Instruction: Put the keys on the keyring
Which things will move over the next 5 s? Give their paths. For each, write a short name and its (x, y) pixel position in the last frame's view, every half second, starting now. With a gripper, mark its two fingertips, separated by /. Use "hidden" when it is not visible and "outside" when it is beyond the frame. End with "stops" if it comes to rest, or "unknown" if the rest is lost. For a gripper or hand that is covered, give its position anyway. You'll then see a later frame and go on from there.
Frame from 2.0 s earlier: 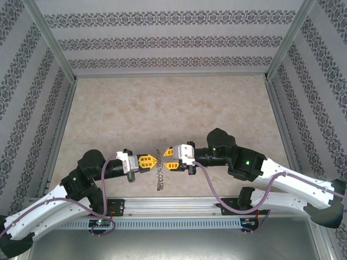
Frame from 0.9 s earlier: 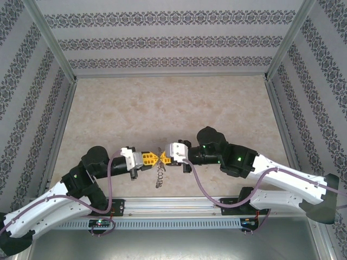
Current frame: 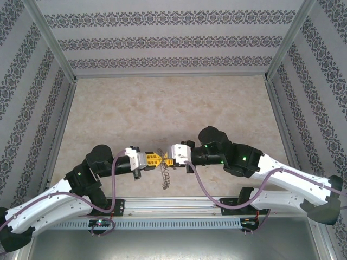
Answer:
red-headed key: hidden hidden hidden (169, 168) hidden hidden hidden hidden hidden (169, 159) hidden

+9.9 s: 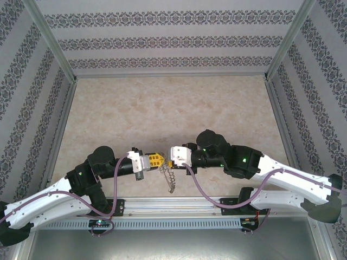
metal disc with keyrings: (167, 172) (161, 171) (158, 173) (157, 177) (156, 179) stops
robot's left gripper: (163, 160)/(163, 160) (163, 161)/(164, 162) (163, 163)/(163, 164) (163, 167)/(163, 168) (164, 169)/(164, 170) (165, 170)/(165, 170) (162, 170)/(162, 171) stops
robot's right gripper: (167, 163)/(167, 159) (167, 161)/(167, 161) (165, 163)/(165, 163) (165, 167)/(165, 167) (165, 169)/(165, 169) stops

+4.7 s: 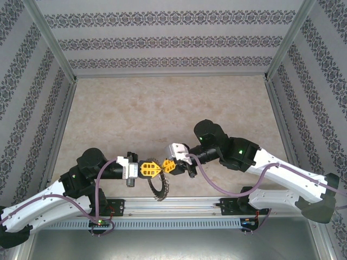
metal disc with keyrings: (157, 179) (155, 180) (152, 181) (152, 183) (153, 184) (154, 185) (155, 183) (160, 183) (162, 183) stops
robot's left gripper: (160, 170)/(160, 171) (161, 171)/(161, 172) (162, 173)/(162, 174) (163, 175)/(163, 175) (164, 176)/(164, 177) (165, 175)/(165, 175) (164, 175)/(164, 175) (164, 175)/(164, 175) (163, 176)/(163, 177) stops
robot's right gripper: (163, 170)/(163, 170) (162, 171)/(162, 171) (162, 173)/(162, 173) (162, 175)/(162, 175) (163, 176)/(163, 176) (164, 175)/(164, 175) (164, 175)/(163, 172) (166, 173)/(166, 173) (170, 179)/(168, 174) stops

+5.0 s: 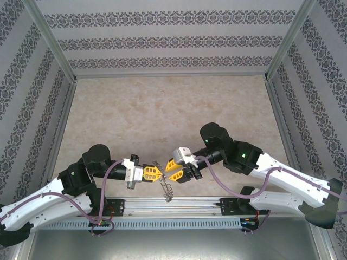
metal disc with keyrings: (163, 181) (156, 180) (156, 181) (161, 182) (161, 181) (163, 180) (164, 168) (165, 145) (166, 121) (166, 113) (163, 124)
red-headed key: hidden hidden hidden hidden hidden hidden hidden hidden hidden (175, 118) (175, 135)
robot's left gripper: (161, 175)/(161, 175) (161, 174)/(161, 174) (160, 174)/(160, 174) (160, 174)/(160, 174) (160, 173)/(160, 174) (161, 173)/(161, 173) (162, 170)/(162, 170) (158, 149)/(164, 166) (145, 140)/(160, 157) (141, 139)/(158, 154) (144, 138)/(161, 153)
robot's right gripper: (169, 179)/(167, 172) (165, 179)/(163, 172) (164, 178)/(162, 173) (164, 182)/(162, 175) (161, 177)/(161, 177) (164, 177)/(164, 177) (168, 170)/(168, 169) (168, 140)/(168, 140) (165, 107)/(165, 107) (163, 108)/(163, 108) (172, 135)/(173, 135)

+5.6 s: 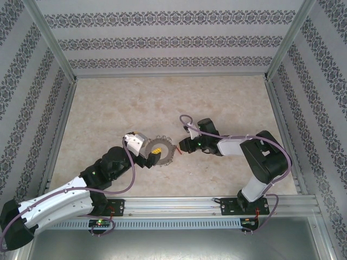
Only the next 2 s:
robot's left gripper: (142, 135)/(160, 147) (132, 129)/(151, 136) (100, 122)/(121, 120) stops
robot's right gripper: (179, 145)/(180, 144) (183, 138)/(194, 132) (224, 125)/(243, 125) (225, 122)/(243, 122) (225, 118)/(243, 118)

